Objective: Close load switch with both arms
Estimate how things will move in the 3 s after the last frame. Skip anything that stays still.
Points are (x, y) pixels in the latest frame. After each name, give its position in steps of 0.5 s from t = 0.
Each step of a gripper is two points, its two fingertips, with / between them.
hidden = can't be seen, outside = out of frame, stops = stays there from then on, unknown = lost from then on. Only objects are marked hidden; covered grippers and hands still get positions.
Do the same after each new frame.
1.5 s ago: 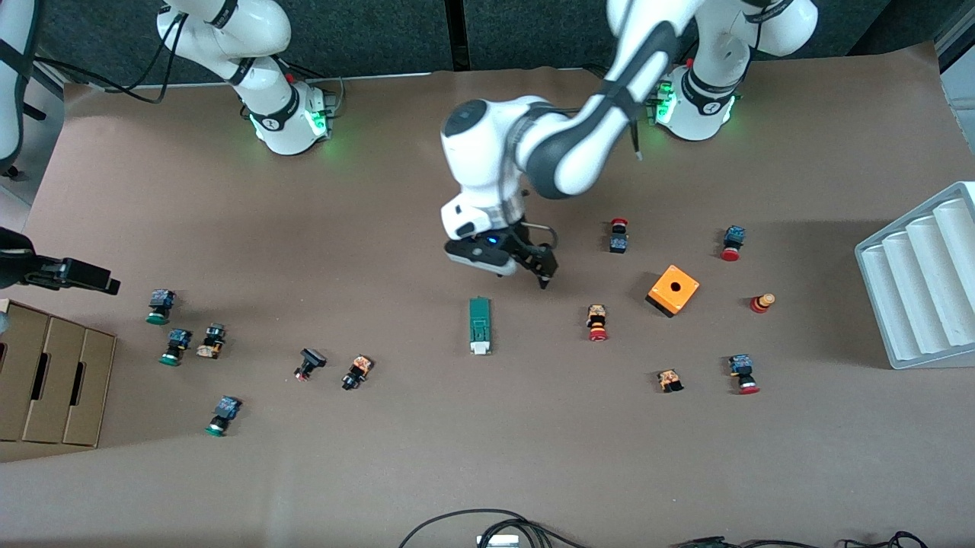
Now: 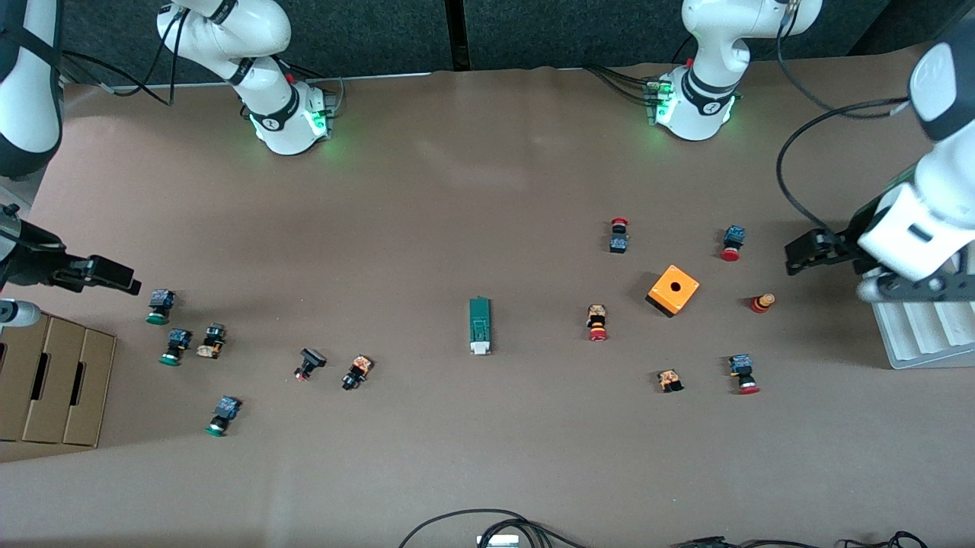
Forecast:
robot's left gripper: (793, 270)/(855, 268) (799, 252)/(860, 250) stops
robot's right gripper: (84, 288)/(136, 290) (82, 295)/(135, 298) (99, 301)/(151, 303) (101, 302)/(153, 303) (91, 292)/(144, 292) stops

